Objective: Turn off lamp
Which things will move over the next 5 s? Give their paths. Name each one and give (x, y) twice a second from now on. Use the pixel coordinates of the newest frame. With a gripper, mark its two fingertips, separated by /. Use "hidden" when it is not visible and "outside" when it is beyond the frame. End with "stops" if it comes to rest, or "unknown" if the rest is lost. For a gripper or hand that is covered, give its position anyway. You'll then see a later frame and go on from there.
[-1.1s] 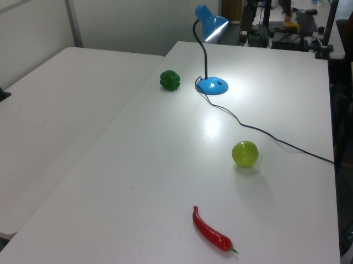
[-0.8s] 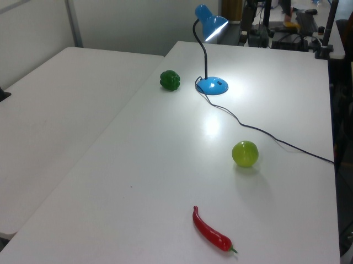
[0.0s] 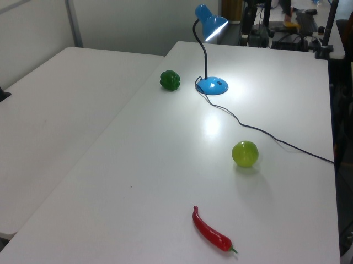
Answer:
gripper: (245, 40)/(243, 45) (245, 48)/(245, 48) (252, 51)/(252, 51) (257, 65)/(256, 65) (246, 71)/(246, 71) (232, 74)/(232, 74) (225, 78)/(225, 78) (222, 80)/(221, 80) stops

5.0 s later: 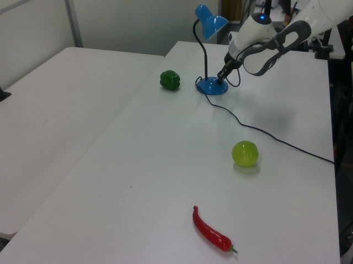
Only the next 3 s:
gripper: (219, 82)/(219, 82) (220, 82)/(220, 82) (228, 84)/(228, 84) (252, 70)/(249, 74) (273, 36)/(264, 43) (263, 22)/(252, 27) (251, 40)/(245, 48)

